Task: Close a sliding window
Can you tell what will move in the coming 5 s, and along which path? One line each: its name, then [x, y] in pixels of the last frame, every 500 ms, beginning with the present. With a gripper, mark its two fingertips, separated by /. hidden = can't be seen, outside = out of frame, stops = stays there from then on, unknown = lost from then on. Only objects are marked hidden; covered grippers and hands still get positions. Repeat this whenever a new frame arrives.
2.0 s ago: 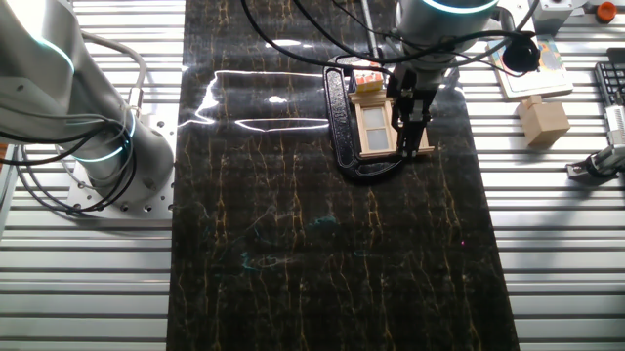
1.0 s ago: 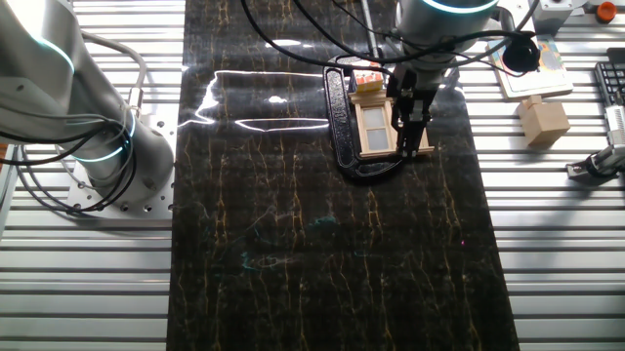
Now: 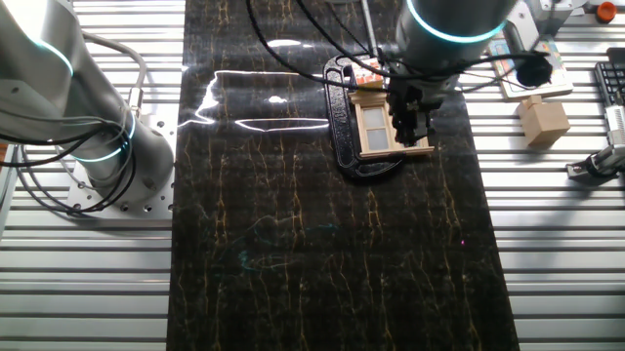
gripper: [395, 117]/[402, 139] [398, 128]/[398, 128] [396, 128]/[396, 128] [407, 121]/[409, 127] [415, 112]/[420, 131] [417, 105]/[422, 124] [413, 97]/[420, 124] [410, 92]/[416, 121] stops

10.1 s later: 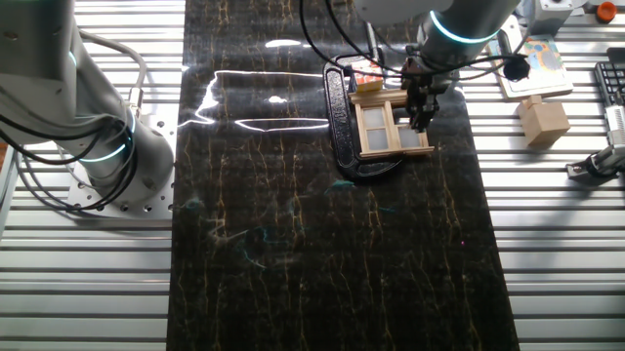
gripper: [405, 93]/[411, 128] [406, 97]/[411, 128] [406, 106]/[411, 130] [408, 120]/[410, 128] [407, 120]/[410, 128] [407, 120]/[410, 128] [407, 120]/[410, 128] [407, 120]/[409, 129] [408, 122]/[408, 122] [408, 128]/[408, 128] [408, 130]/[408, 130]

